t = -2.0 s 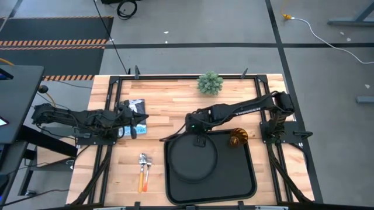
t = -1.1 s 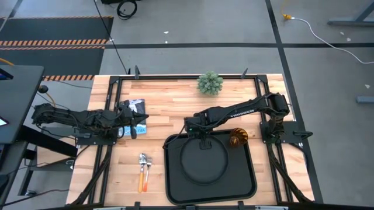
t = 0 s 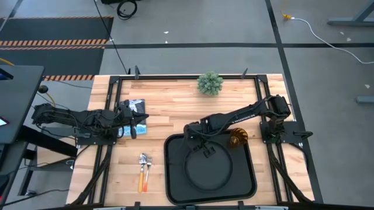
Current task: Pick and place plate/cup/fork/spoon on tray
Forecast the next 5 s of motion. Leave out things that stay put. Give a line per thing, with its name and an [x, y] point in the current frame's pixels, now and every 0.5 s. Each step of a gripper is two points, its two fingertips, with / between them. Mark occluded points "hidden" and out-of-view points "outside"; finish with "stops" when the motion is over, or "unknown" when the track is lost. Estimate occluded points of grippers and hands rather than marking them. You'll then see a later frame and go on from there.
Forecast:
robot's left gripper: [149, 115]/[149, 115] [149, 115]/[149, 115] [149, 116]/[149, 116] [150, 117]/[150, 117] [150, 117]/[150, 117] [150, 117]/[150, 117] [150, 117]/[150, 117] [152, 126]/[152, 126] [143, 155]/[143, 155] [142, 153]/[142, 153] [144, 156]/[144, 157]
robot's right gripper: [195, 147]/[194, 146] [195, 148]/[194, 146] [193, 145]/[191, 141] [186, 138]/[185, 133] [183, 137]/[182, 131] [185, 134]/[183, 126] [185, 131]/[184, 123] [184, 126]/[184, 118] [186, 130]/[187, 123] [186, 131]/[186, 123] [184, 128]/[183, 120]

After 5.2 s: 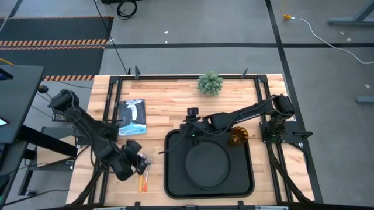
fork with red-orange handle: [147, 174] [147, 174] [147, 174] hidden hidden hidden hidden hidden hidden hidden [174, 167]
robot's left gripper: [145, 161]/[145, 161] [142, 166]/[143, 167] [146, 171]/[150, 173] [147, 172]/[150, 174] [147, 171]/[150, 173] [147, 171]/[150, 172] [149, 170]/[150, 171] [151, 170]/[151, 170] [155, 170]/[156, 170] [161, 164]/[162, 164] [178, 162]/[179, 162]
robot's right gripper: [184, 129]/[184, 122] [184, 131]/[183, 123] [182, 131]/[182, 123] [182, 133]/[181, 125] [181, 134]/[181, 126] [181, 135]/[180, 127] [181, 135]/[180, 127] [185, 128]/[184, 120] [198, 118]/[198, 108] [204, 114]/[204, 105] [205, 115]/[204, 106]

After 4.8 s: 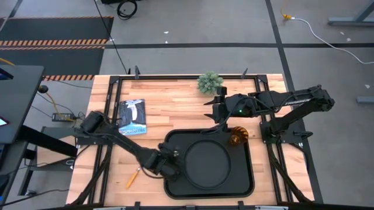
round black plate: [207, 164] [209, 164] [211, 165] [217, 167] [218, 168] stops
fork with red-orange handle: [171, 167] [178, 168] [181, 169] [186, 167] [189, 167] [193, 166] [195, 164] [196, 169] [197, 170] [196, 170] hidden
robot's left gripper: [174, 160]/[175, 160] [181, 162]/[182, 162] [185, 163]/[185, 164] [190, 162]/[191, 162] [193, 161]/[194, 161] [197, 159]/[198, 159] [200, 154]/[200, 155] [203, 160]/[203, 160] [199, 166]/[200, 166] [203, 164]/[203, 164] [188, 161]/[188, 161]
robot's right gripper: [205, 114]/[204, 105] [205, 115]/[204, 106] [206, 116]/[205, 107] [215, 110]/[215, 100] [216, 110]/[216, 100] [216, 110]/[216, 100] [216, 110]/[216, 100] [216, 110]/[216, 100] [216, 111]/[216, 101] [218, 113]/[217, 103] [221, 114]/[219, 104]

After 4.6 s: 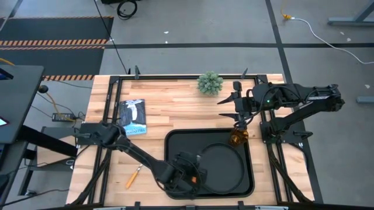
robot's left gripper: [198, 164]/[199, 164] [187, 161]/[188, 161] [194, 163]/[194, 163] [197, 163]/[197, 163] [193, 163]/[197, 164] [190, 167]/[193, 168] [191, 174]/[193, 175] [194, 175]/[196, 176] [195, 177]/[198, 178] [197, 177]/[200, 179] [197, 180]/[199, 181]

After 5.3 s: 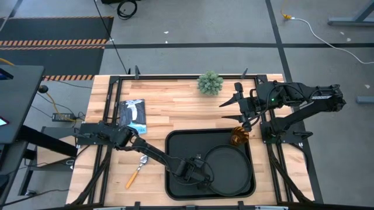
robot's left gripper: [198, 179]/[200, 180] [194, 171]/[196, 172] [195, 166]/[196, 168] [195, 168]/[196, 169] [198, 171]/[200, 172] [201, 170]/[202, 172] [201, 163]/[202, 165] [199, 163]/[200, 165] [198, 161]/[199, 162] [195, 157]/[196, 158] [165, 164]/[168, 167]

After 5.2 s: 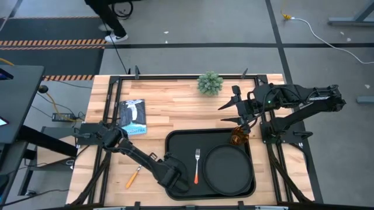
spoon with yellow-orange handle: [137, 172] [137, 172] [137, 172] [137, 172] [137, 172] [137, 172] [139, 172] [144, 168] [152, 163] [165, 162] [178, 163]
robot's left gripper: [160, 166]/[163, 169] [159, 160]/[160, 161] [143, 162]/[144, 163] [136, 167]/[140, 170] [135, 168]/[139, 170] [136, 168]/[142, 171] [138, 169]/[140, 170] [143, 167]/[144, 168] [153, 163]/[154, 163] [168, 159]/[169, 159] [180, 159]/[181, 159]
robot's right gripper: [221, 120]/[218, 110] [226, 123]/[223, 113] [225, 129]/[223, 119] [230, 128]/[227, 119] [233, 126]/[230, 117] [233, 126]/[230, 116] [241, 127]/[237, 118] stops

